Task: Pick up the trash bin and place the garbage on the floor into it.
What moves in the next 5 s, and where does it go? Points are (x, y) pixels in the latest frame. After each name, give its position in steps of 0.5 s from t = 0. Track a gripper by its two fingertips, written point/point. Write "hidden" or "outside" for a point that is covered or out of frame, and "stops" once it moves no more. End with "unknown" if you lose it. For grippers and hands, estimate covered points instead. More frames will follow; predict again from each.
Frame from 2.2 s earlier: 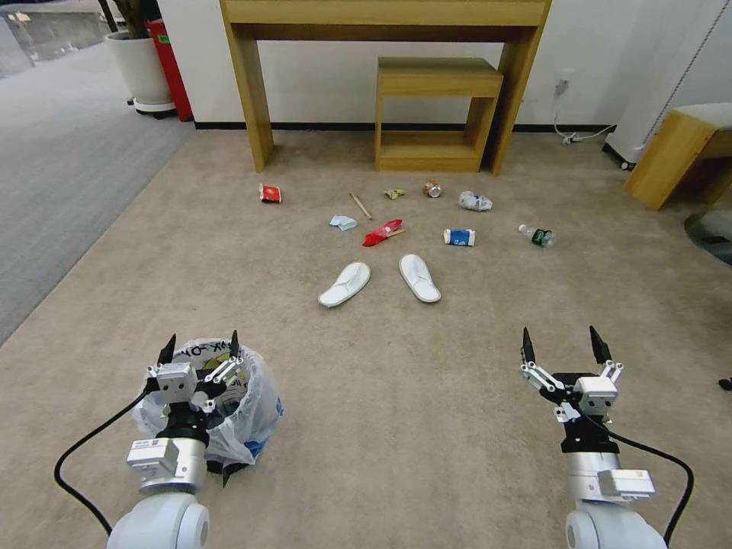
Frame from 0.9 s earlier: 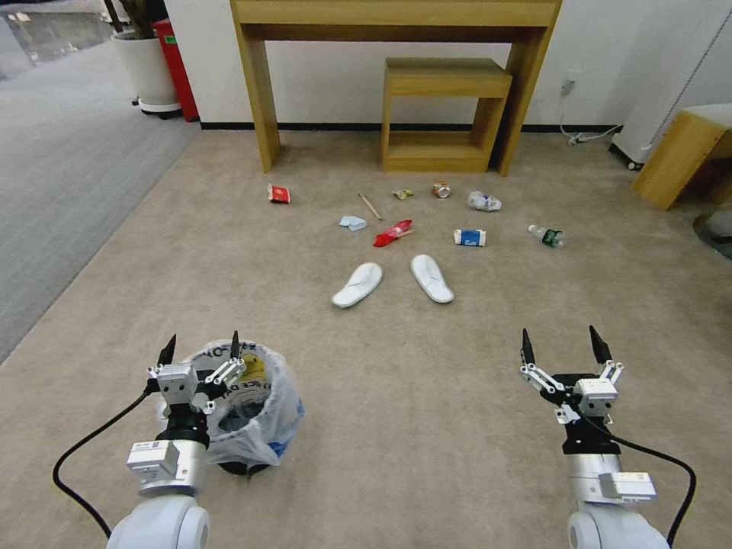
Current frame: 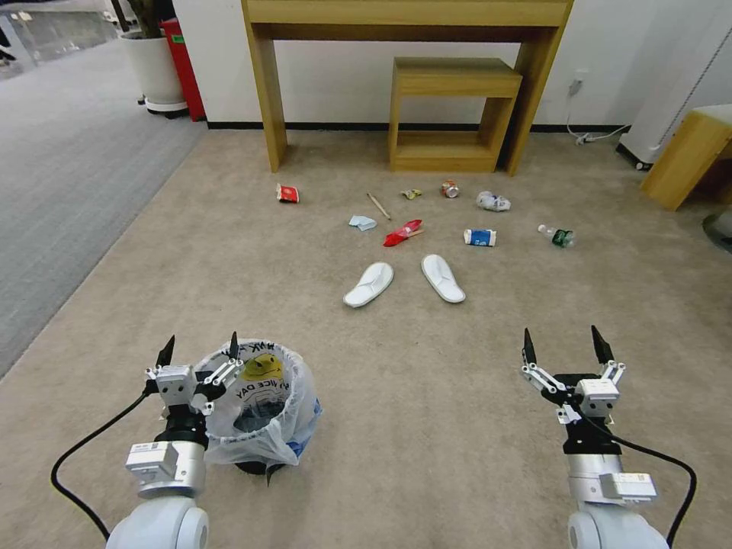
trash bin with plastic liner: (258, 406) (267, 406) (273, 406) stops
robot's left gripper: (178, 342)/(238, 337) (179, 341)/(240, 337) (170, 336)/(233, 333) (169, 373)/(229, 374) (179, 380)/(236, 384) (192, 390)/(244, 392) (199, 398)/(251, 400) (209, 401)/(250, 403) (223, 403)/(237, 404) (214, 396)/(234, 397) (184, 388)/(232, 390)

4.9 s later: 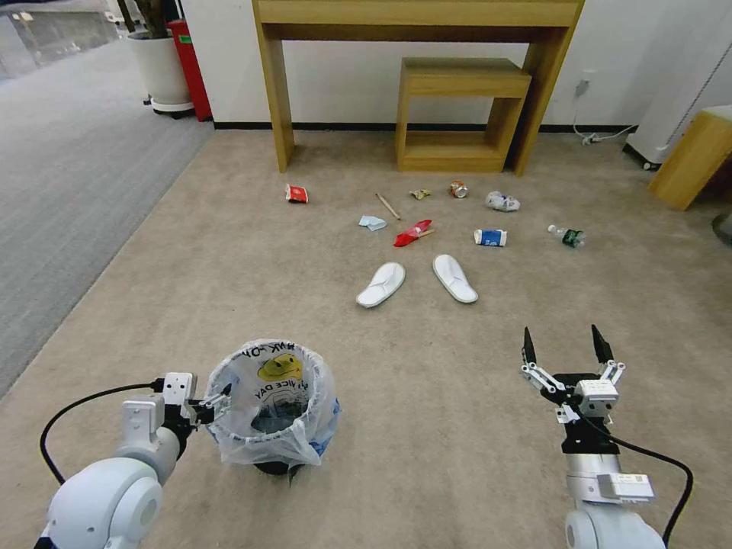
trash bin with plastic liner: (273, 406) (273, 406) (273, 406) (270, 407) (269, 409) (266, 414) (265, 401) (244, 377) (209, 354) (181, 352) (188, 368)
robot's left gripper: (189, 387)/(232, 389) (180, 394)/(232, 395) (189, 407)/(237, 406) (194, 410)/(239, 409) (204, 412)/(224, 411) (211, 413)/(214, 413) (207, 395)/(207, 395) (203, 362)/(203, 362) (148, 355)/(148, 355) (106, 367)/(106, 366) (118, 381)/(119, 380)

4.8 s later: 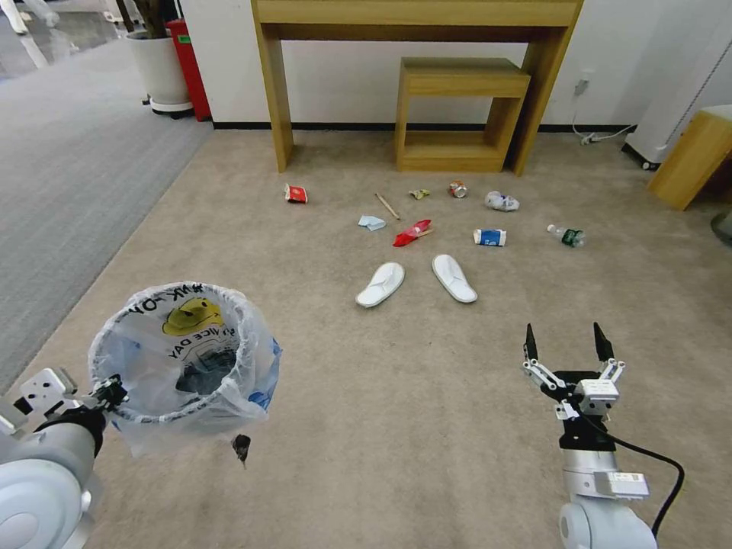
trash bin with plastic liner: (185, 366) (191, 371) (189, 371) (189, 371) (192, 369) (193, 370) (194, 371) (195, 371) (196, 370) (200, 371) (204, 374)
white slipper: (455, 279) (455, 279) (456, 295) (464, 320) (471, 350) (483, 387) (494, 423) (502, 447) (507, 461) stops
white slipper: (381, 285) (381, 285) (380, 302) (381, 330) (382, 362) (385, 400) (388, 438) (390, 463) (391, 478) stops
robot's left gripper: (118, 379)/(119, 379) (125, 383)/(126, 383) (124, 382)/(124, 382) (125, 383)/(126, 383) (128, 382)/(129, 382) (128, 382)/(129, 381) (129, 383)/(129, 382) (129, 383)/(129, 382) (130, 381)/(130, 381) (137, 380)/(137, 380) (143, 385)/(144, 384)
robot's right gripper: (596, 327)/(529, 328) (593, 328)/(527, 330) (590, 327)/(524, 330) (593, 328)/(527, 330) (592, 327)/(526, 330) (590, 327)/(524, 330) (591, 327)/(525, 331) (591, 328)/(526, 330) (567, 342)/(511, 344) (517, 397)/(474, 396) (476, 415)/(439, 414)

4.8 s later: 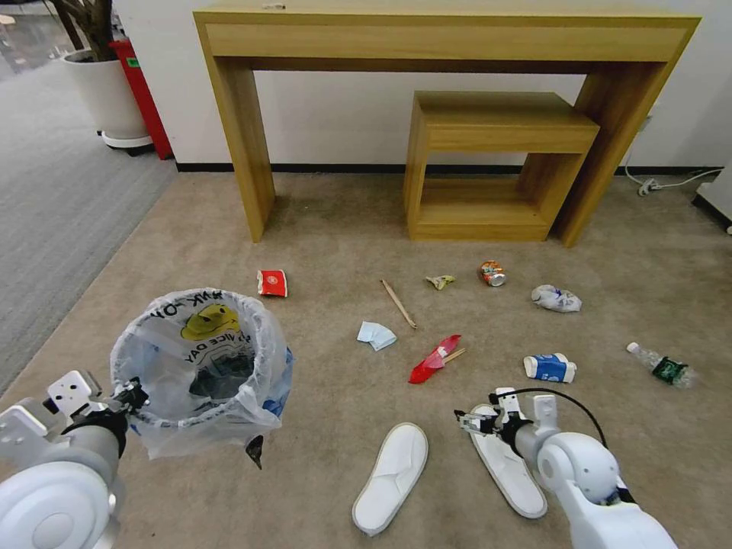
trash bin with plastic liner: (202, 373) (206, 376) (207, 378) (207, 379) (212, 379) (230, 382) (264, 392) (297, 402) (303, 404) (289, 399) (265, 391)
white slipper: (507, 461) (507, 461) (507, 461) (507, 460) (503, 443) (469, 402) (398, 352) (327, 303) (301, 326) (289, 389) (260, 396)
robot's left gripper: (139, 382)/(139, 382) (142, 386)/(143, 386) (145, 387)/(145, 387) (144, 387)/(144, 387) (147, 388)/(147, 387) (174, 391)/(174, 391) (218, 408)/(218, 408) (244, 406)/(245, 406) (242, 405)/(242, 405) (239, 406)/(240, 405) (198, 392)/(198, 392)
robot's right gripper: (494, 410)/(455, 412) (492, 415)/(454, 418) (513, 428)/(474, 432) (519, 446)/(499, 449) (506, 438)/(505, 439) (461, 349)/(461, 349) (457, 251)/(457, 251) (333, 292)/(333, 292) (306, 305)/(304, 308) (330, 318)/(314, 341) (447, 332)/(409, 330)

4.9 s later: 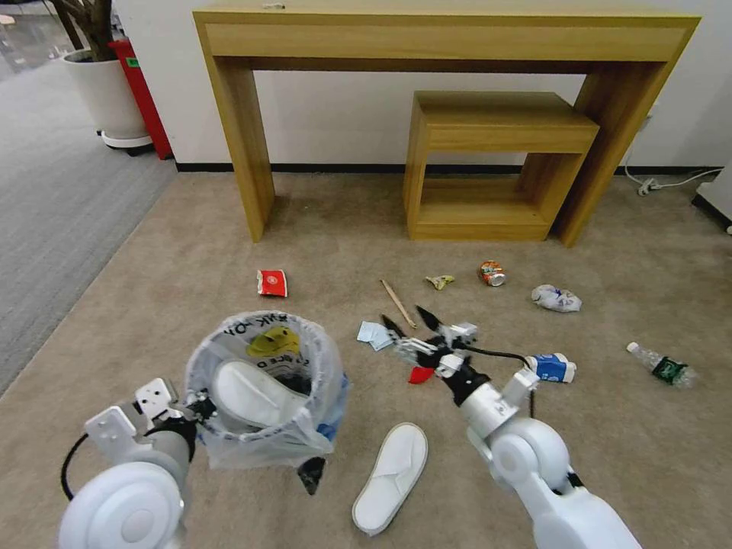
trash bin with plastic liner: (267, 390) (261, 393) (255, 395) (255, 398) (255, 400) (256, 403) (258, 404) (259, 405) (279, 411) (299, 418) (302, 419)
white slipper: (261, 396) (255, 398) (248, 400) (248, 403) (250, 405) (252, 408) (253, 409) (255, 410) (273, 417) (292, 423) (295, 424)
white slipper: (391, 478) (391, 478) (391, 478) (391, 478) (391, 478) (391, 478) (391, 477) (394, 419) (367, 365) (334, 328) (311, 342)
robot's left gripper: (206, 393)/(206, 393) (205, 393)/(205, 393) (191, 395)/(191, 395) (192, 400)/(193, 400) (195, 402)/(196, 402) (195, 404)/(196, 404) (197, 406)/(198, 405) (199, 407)/(200, 406) (216, 414)/(217, 413) (240, 415)/(241, 415) (242, 416)/(242, 415)
robot's right gripper: (420, 311)/(386, 318) (485, 382)/(444, 371) (460, 424)/(420, 413) (409, 443)/(373, 426) (418, 452)/(381, 434) (414, 465)/(385, 453) (410, 461)/(402, 458) (408, 408)/(408, 408) (421, 295)/(420, 295) (347, 320)/(347, 320) (323, 333)/(323, 333)

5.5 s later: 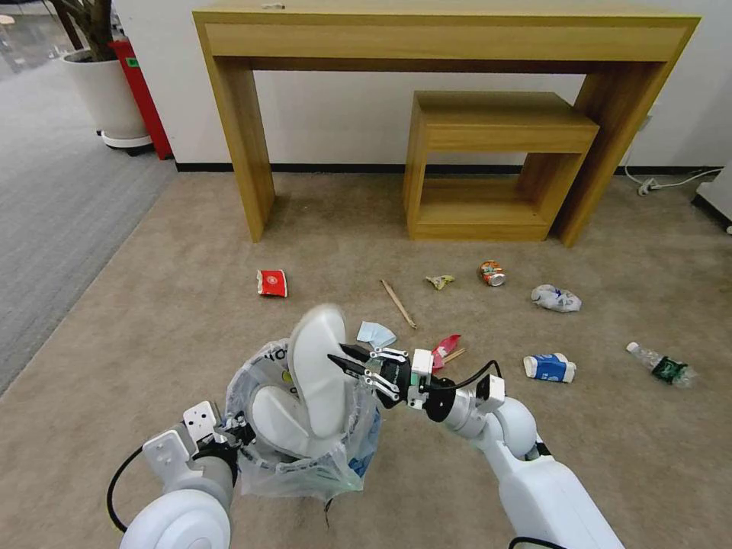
trash bin with plastic liner: (302, 419) (280, 408) (257, 398) (207, 389) (207, 388) (215, 388) (222, 389) (219, 388) stops
white slipper: (295, 424) (271, 414) (247, 404) (197, 396) (197, 395) (205, 394) (213, 393) (209, 393) stops
white slipper: (319, 372) (294, 377) (269, 382) (223, 376) (223, 375) (231, 375) (238, 374) (234, 375) stops
robot's left gripper: (241, 416)/(241, 415) (218, 401)/(218, 400) (201, 393)/(201, 393) (149, 392)/(149, 391) (142, 391)/(142, 391) (157, 389)/(157, 388) (159, 387)/(160, 387) (158, 388)/(158, 388) (152, 388)/(152, 388) stops
robot's right gripper: (339, 345)/(334, 360) (421, 291)/(390, 308) (588, 306)/(531, 303) (607, 320)/(549, 314) (606, 320)/(548, 314) (594, 320)/(537, 317) (593, 318)/(537, 315) stops

